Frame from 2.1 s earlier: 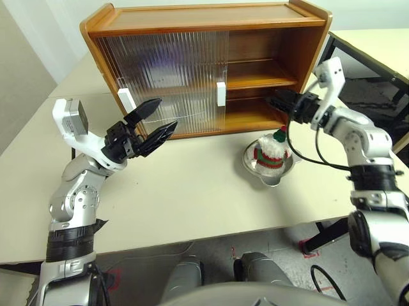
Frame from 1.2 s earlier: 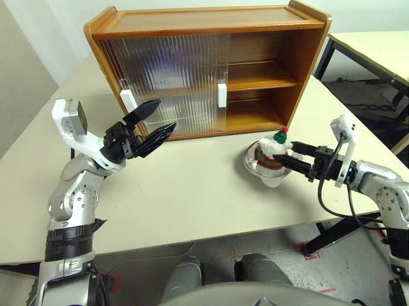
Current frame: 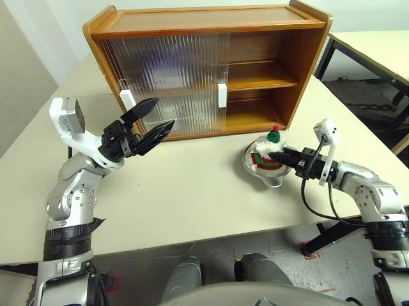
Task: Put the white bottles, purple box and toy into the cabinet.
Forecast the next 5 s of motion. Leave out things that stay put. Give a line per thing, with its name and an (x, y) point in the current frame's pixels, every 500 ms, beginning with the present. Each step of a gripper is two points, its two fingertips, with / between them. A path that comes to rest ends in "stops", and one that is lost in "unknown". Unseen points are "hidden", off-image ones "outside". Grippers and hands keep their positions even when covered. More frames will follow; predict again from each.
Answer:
white plush toy with green hat: (269, 153) (272, 126) (272, 82) (269, 66) (264, 62) (262, 59) (262, 56) (261, 62) stops
right gripper: (268, 154)/(275, 147) (276, 124)/(281, 119) (277, 80)/(283, 76) (272, 64)/(277, 60) (266, 58)/(271, 55) (259, 55)/(272, 50) (259, 53)/(276, 45) (272, 73)/(289, 61) (282, 116)/(291, 109) (296, 139)/(293, 132) (300, 152)/(297, 137)

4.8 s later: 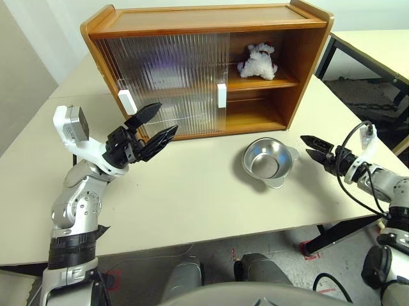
steel bowl with handles: (269, 160) (266, 160) (263, 160) (262, 159) (264, 158) (266, 158) (266, 158) (264, 157) (265, 152) (258, 130) (253, 116)
left gripper: (162, 103)/(178, 125) (162, 101)/(178, 124) (162, 100)/(178, 123) (162, 99)/(178, 122) (162, 98)/(178, 122) (162, 98)/(178, 121) (160, 96)/(176, 120) (159, 96)/(175, 119) (159, 96)/(176, 119) (159, 95)/(176, 119) (155, 95)/(173, 119)
right gripper: (305, 150)/(300, 136) (293, 154)/(292, 138) (281, 159)/(284, 140) (280, 154)/(284, 138) (281, 152)/(286, 136) (282, 152)/(286, 136) (281, 149)/(284, 133) (279, 140)/(281, 135) (284, 133)/(285, 130) (280, 117)/(281, 113) (276, 109)/(277, 105)

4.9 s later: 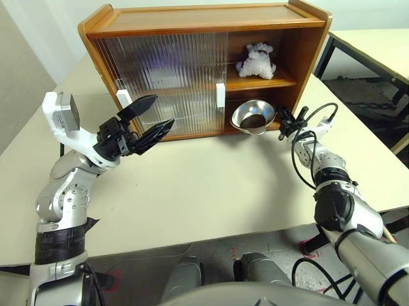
steel bowl with handles: (254, 117) (252, 115) (252, 113) (257, 113) (256, 113) (251, 113) (249, 112) (249, 110) (249, 107) (247, 106) (242, 106)
left gripper: (157, 95)/(174, 119) (147, 98)/(166, 122) (140, 98)/(161, 122) (141, 97)/(162, 121) (150, 94)/(169, 117) (155, 94)/(173, 117) (154, 94)/(172, 117) (149, 94)/(169, 117) (146, 94)/(167, 118) (150, 93)/(170, 116) (153, 93)/(172, 116)
right gripper: (276, 108)/(278, 105) (273, 109)/(275, 106) (273, 110)/(275, 107) (279, 117)/(282, 102) (279, 119)/(282, 103) (257, 127)/(256, 124) (249, 127)/(250, 125) (244, 124)/(247, 122) (246, 122)/(249, 120) (240, 118)/(243, 116) (219, 104)/(222, 102)

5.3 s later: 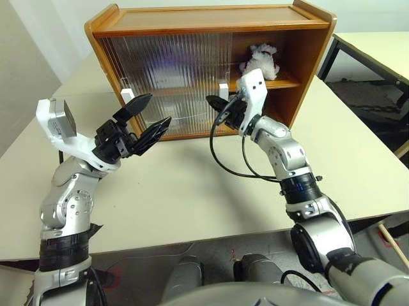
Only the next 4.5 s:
ribbed sliding cabinet door: (181, 84) (189, 83) (215, 81) (245, 80) (258, 79) (263, 79) stops
left gripper: (152, 94)/(171, 117) (152, 94)/(171, 117) (152, 93)/(171, 116) (154, 92)/(172, 115) (154, 91)/(173, 113) (155, 91)/(173, 114) (155, 96)/(173, 118) (133, 122)/(155, 134) (97, 150)/(126, 150) (82, 164)/(113, 159)
right gripper: (206, 98)/(208, 96) (218, 94)/(220, 92) (242, 89)/(245, 88) (273, 86)/(276, 86) (286, 85)/(291, 84) (282, 87)/(295, 86) (266, 101)/(284, 96) (278, 125)/(305, 119) (289, 134)/(315, 129) (293, 138)/(319, 135)

